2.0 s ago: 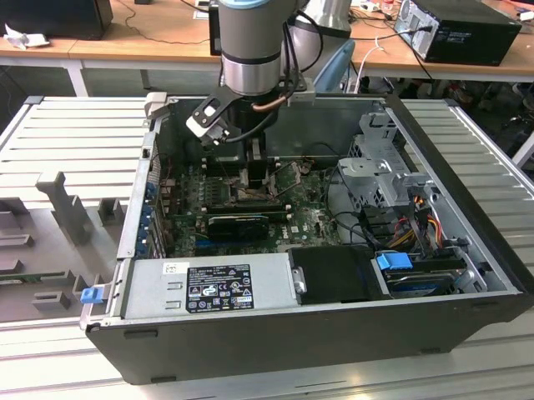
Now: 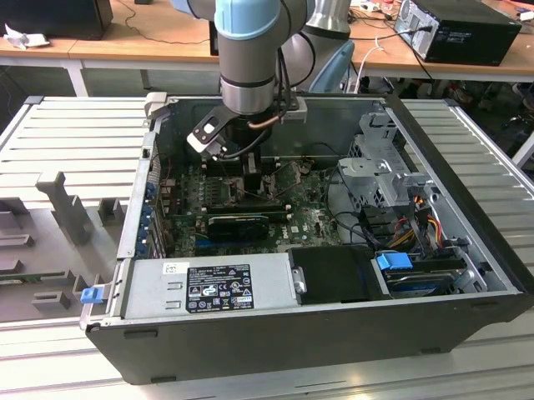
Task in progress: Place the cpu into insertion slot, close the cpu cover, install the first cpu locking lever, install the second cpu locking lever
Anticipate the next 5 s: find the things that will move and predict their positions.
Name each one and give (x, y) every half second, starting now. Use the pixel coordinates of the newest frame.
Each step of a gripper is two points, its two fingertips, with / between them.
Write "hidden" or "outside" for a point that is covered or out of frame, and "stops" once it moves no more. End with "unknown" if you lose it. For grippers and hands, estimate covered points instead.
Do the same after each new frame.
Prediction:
gripper: (251, 199)/(249, 183) (251, 201)/(250, 184) (252, 201)/(250, 184) (252, 201)/(250, 184) (252, 202)/(250, 183) (251, 195)/(250, 185) (251, 189)/(251, 189) stops

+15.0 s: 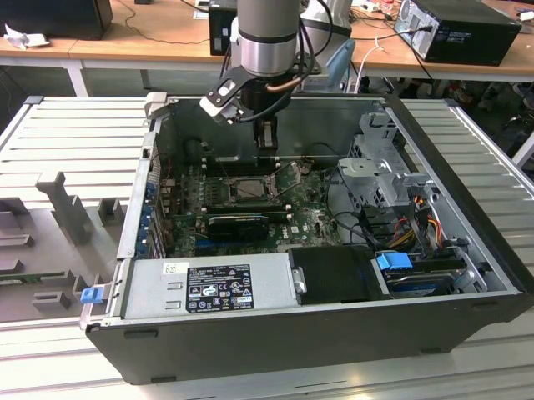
gripper: (264, 169)/(264, 168) (265, 168)/(265, 168) (267, 168)/(267, 168) (274, 168)/(274, 168) (280, 168)/(280, 168) (285, 168)/(285, 168) (287, 168)/(287, 168) (289, 168)/(289, 167) (297, 167)/(297, 167) (305, 169)/(305, 168) (309, 171)/(309, 171)

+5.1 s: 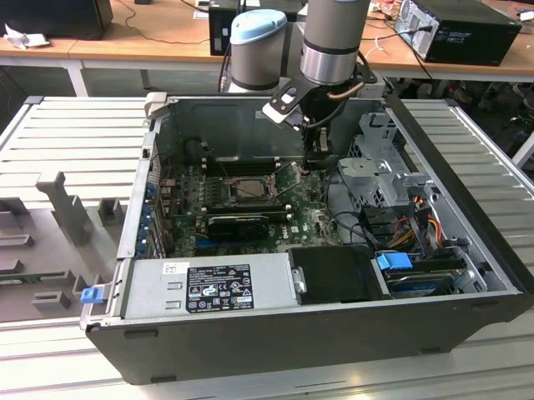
gripper: (309, 172)/(309, 172) (307, 174)/(307, 174) (301, 174)/(301, 174) (300, 174)/(300, 174) (300, 174)/(300, 174) (298, 174)/(298, 174) (296, 174)/(296, 174) (295, 174)/(295, 174) stops

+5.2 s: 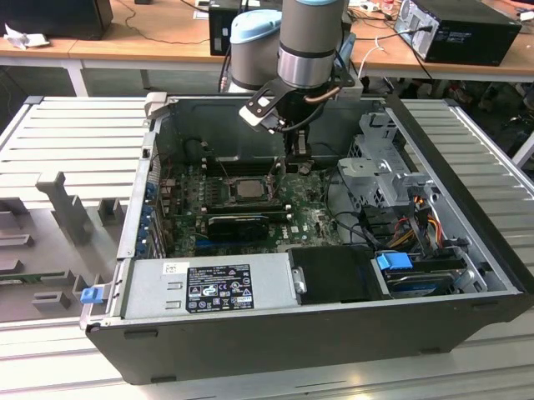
metal CPU socket cover: (277, 175) (276, 175) (275, 175) (275, 175) (274, 175) (273, 175) (273, 175) (272, 175) (271, 175) (269, 176) (260, 182)
gripper: (291, 174)/(291, 174) (290, 174)/(290, 174) (289, 174)/(288, 174) (287, 174)/(287, 174) (286, 174)/(286, 174) (285, 174)/(285, 174) (284, 174)/(284, 174) (282, 174)/(282, 174) stops

